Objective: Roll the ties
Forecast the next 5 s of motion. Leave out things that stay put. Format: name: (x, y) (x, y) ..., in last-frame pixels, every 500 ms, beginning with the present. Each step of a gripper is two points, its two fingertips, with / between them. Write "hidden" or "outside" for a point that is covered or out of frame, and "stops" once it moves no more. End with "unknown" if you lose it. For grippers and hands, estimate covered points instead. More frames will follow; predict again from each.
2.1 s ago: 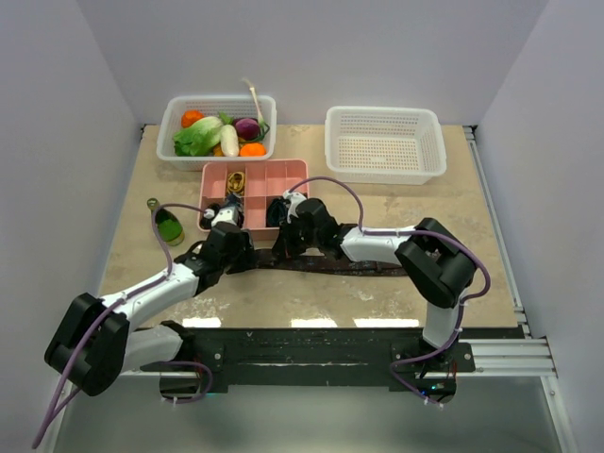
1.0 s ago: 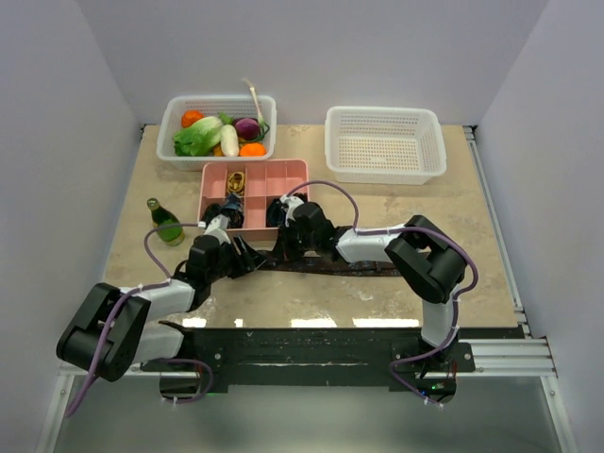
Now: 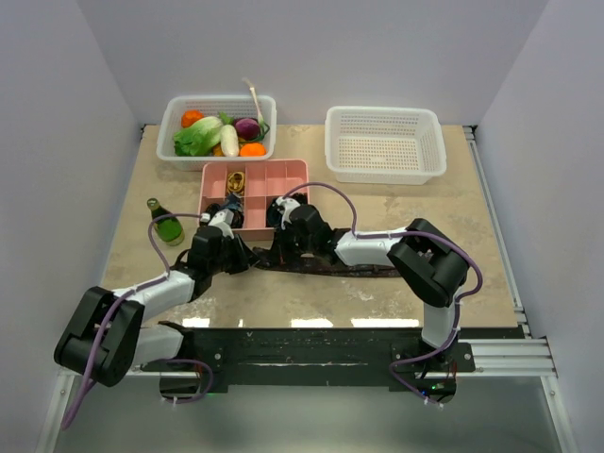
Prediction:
robot's left gripper: (256, 258)/(259, 257) (250, 255)/(253, 254) (255, 255)/(258, 255) (256, 255)/(259, 255) (256, 255)/(259, 255) (259, 256)/(263, 256) (260, 259)/(263, 260) (254, 262)/(258, 263) (251, 262)/(254, 263) (257, 265)/(261, 266) (261, 266)/(279, 271)
robot's right gripper: (268, 256)/(268, 256) (265, 256)/(265, 256) (263, 258)/(263, 258) (262, 260)/(262, 260) (260, 261)/(260, 261) (259, 267)/(259, 267) (259, 269)/(259, 269) (258, 269)/(258, 269) (261, 258)/(261, 258) (286, 256)/(286, 256) (288, 258)/(288, 258)

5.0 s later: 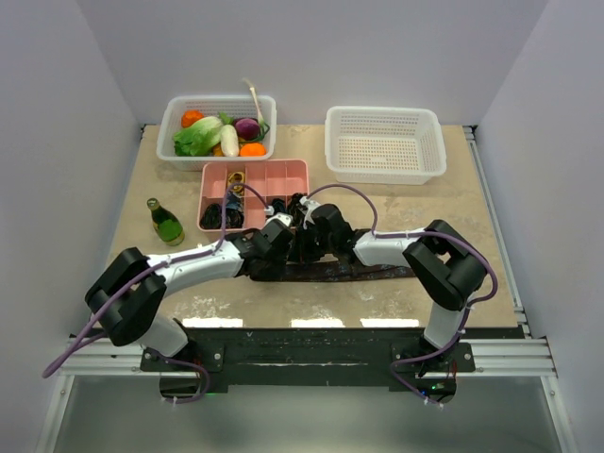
robot's left gripper: (261, 266)/(278, 271) (263, 258)/(283, 264) (241, 254)/(268, 255) (226, 261)/(252, 255) (241, 269)/(263, 263) (255, 270)/(268, 266) (262, 269)/(267, 267) (262, 269)/(267, 267) (261, 270)/(266, 269) (254, 270)/(259, 269) (251, 268)/(256, 267)
robot's right gripper: (288, 258)/(288, 258) (284, 253)/(284, 253) (264, 251)/(264, 251) (263, 260)/(263, 260) (271, 267)/(271, 267) (274, 269)/(274, 269) (276, 270)/(276, 270) (286, 276)/(286, 276) (282, 274)/(282, 274) (282, 274)/(282, 274) (278, 271)/(278, 271)

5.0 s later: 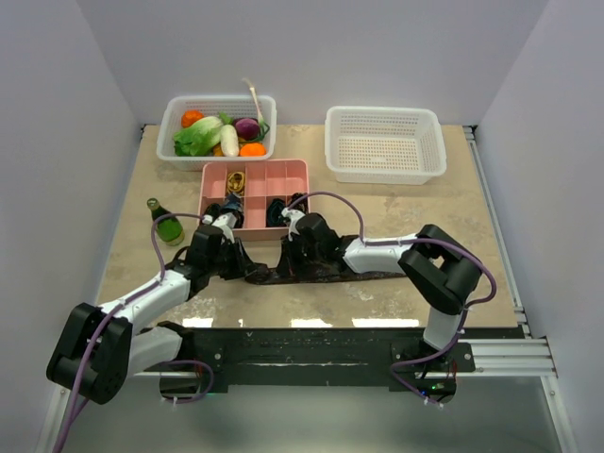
robot's right gripper: (277, 270)/(277, 270) (266, 275)/(266, 275) (265, 276)/(265, 276) (270, 265)/(270, 265) (275, 262)/(275, 262) (275, 264)/(275, 264) (274, 264)/(274, 264) (264, 272)/(264, 272) (261, 273)/(261, 273) (262, 275)/(262, 275) (283, 256)/(283, 256)

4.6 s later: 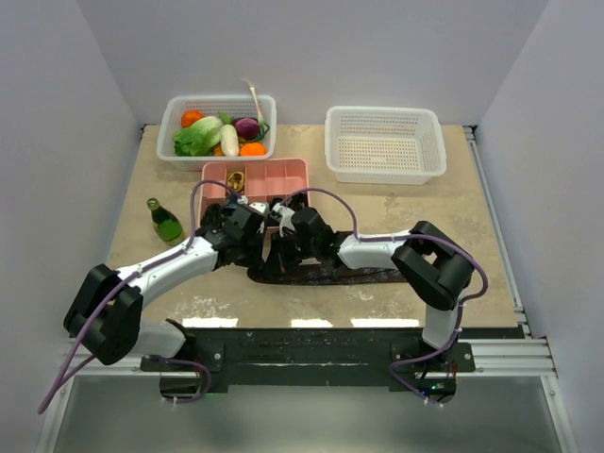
dark patterned tie: (334, 274) (340, 275) (346, 280) (351, 284) stops
robot's left gripper: (255, 261)/(261, 262) (257, 266)/(263, 267) (272, 271)/(278, 273) (270, 272)/(290, 278) (270, 269)/(290, 274) (249, 251)/(279, 252) (230, 247)/(258, 241) (234, 257)/(261, 252) (247, 266)/(270, 263) (262, 275)/(280, 273) (270, 281)/(285, 277)
robot's right gripper: (264, 269)/(264, 269) (295, 253)/(295, 253) (303, 254)/(303, 254) (309, 257)/(309, 257) (308, 257)/(308, 257) (289, 247)/(289, 247) (262, 262)/(262, 262) (275, 276)/(275, 276) (281, 279)/(281, 279) stops

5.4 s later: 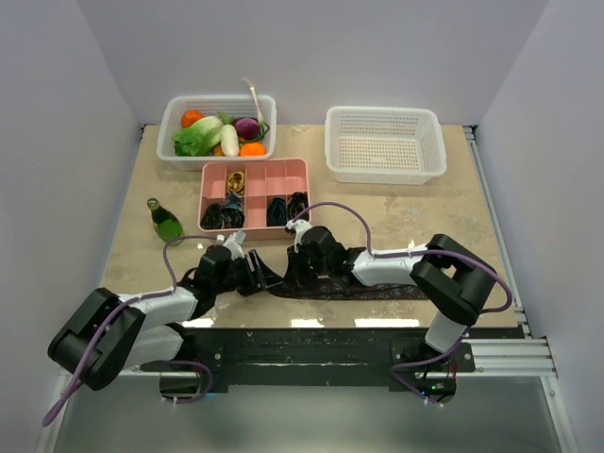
dark patterned tie: (353, 288) (353, 288) (353, 289) (352, 290) (352, 290) (346, 285) (338, 278) (335, 274) (331, 274) (328, 274) (326, 274)
robot's left gripper: (271, 284)/(282, 279) (256, 283)/(273, 277) (253, 283)/(272, 277) (261, 285)/(277, 279) (271, 289)/(282, 286) (272, 287)/(276, 286) (263, 269)/(267, 268) (261, 262)/(266, 262) (259, 262)/(264, 262) (262, 259)/(267, 260) (254, 256)/(260, 257)
robot's right gripper: (285, 279)/(285, 279) (287, 272)/(287, 272) (290, 283)/(290, 283) (288, 290)/(288, 290) (287, 289)/(287, 289) (284, 287)/(284, 287) (273, 269)/(273, 269) (275, 270)/(275, 270) (272, 269)/(272, 269) (268, 269)/(268, 269) (270, 259)/(270, 259)

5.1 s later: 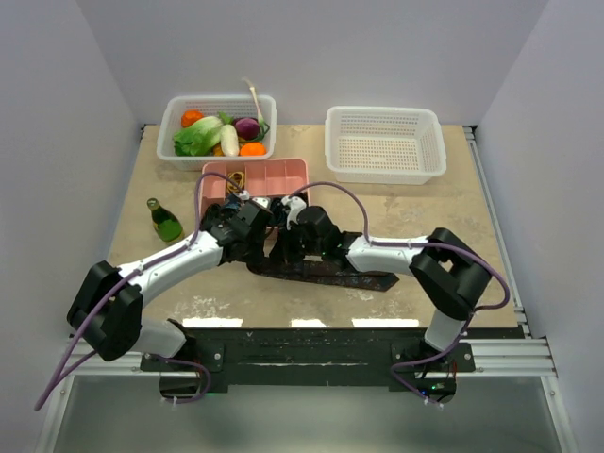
robot's left gripper: (252, 256)/(258, 257) (247, 260)/(253, 261) (259, 263)/(265, 265) (267, 266)/(280, 270) (273, 265)/(291, 270) (250, 251)/(272, 251) (247, 256)/(264, 251) (245, 257)/(262, 252) (250, 272)/(266, 267) (265, 273)/(274, 270) (269, 272)/(274, 270)
robot's right gripper: (271, 254)/(271, 254) (301, 246)/(301, 246) (304, 246)/(304, 246) (305, 247)/(305, 247) (303, 248)/(303, 248) (291, 251)/(291, 251) (273, 257)/(273, 257) (275, 262)/(275, 262) (281, 269)/(281, 269) stops

